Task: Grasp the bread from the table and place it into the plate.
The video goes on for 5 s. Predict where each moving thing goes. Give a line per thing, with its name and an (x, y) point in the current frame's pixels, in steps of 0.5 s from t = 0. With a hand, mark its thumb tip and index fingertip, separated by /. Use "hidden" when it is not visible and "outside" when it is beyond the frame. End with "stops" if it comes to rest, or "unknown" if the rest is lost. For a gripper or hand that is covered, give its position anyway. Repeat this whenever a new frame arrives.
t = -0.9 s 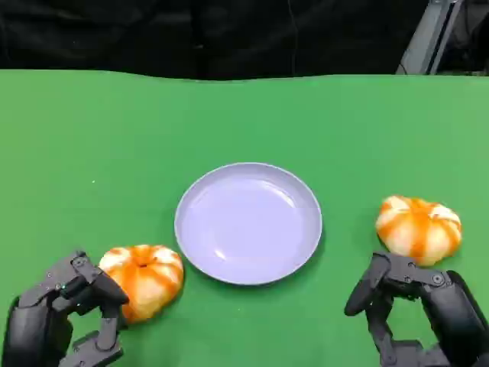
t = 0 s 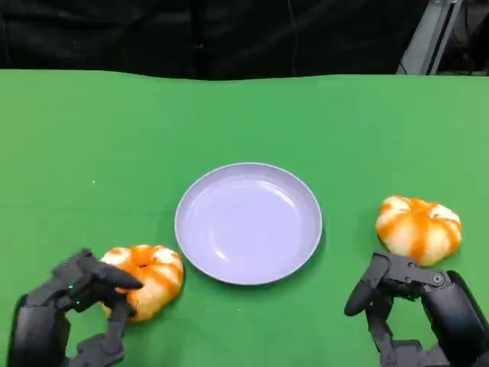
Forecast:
orange striped bread bun: (141, 282) (141, 282) (141, 282) (141, 282) (141, 282) (138, 265) (160, 236) (196, 217) (236, 223) (244, 232) (244, 232)
left robot hand: (135, 314)/(143, 285) (154, 334)/(144, 239) (160, 331)/(151, 235) (163, 322)/(160, 243) (165, 313)/(168, 251) (161, 292)/(162, 243) (180, 264)/(184, 221) (215, 244)/(221, 201) (231, 248)/(255, 184) (220, 262)/(249, 170) (203, 288)/(215, 196)

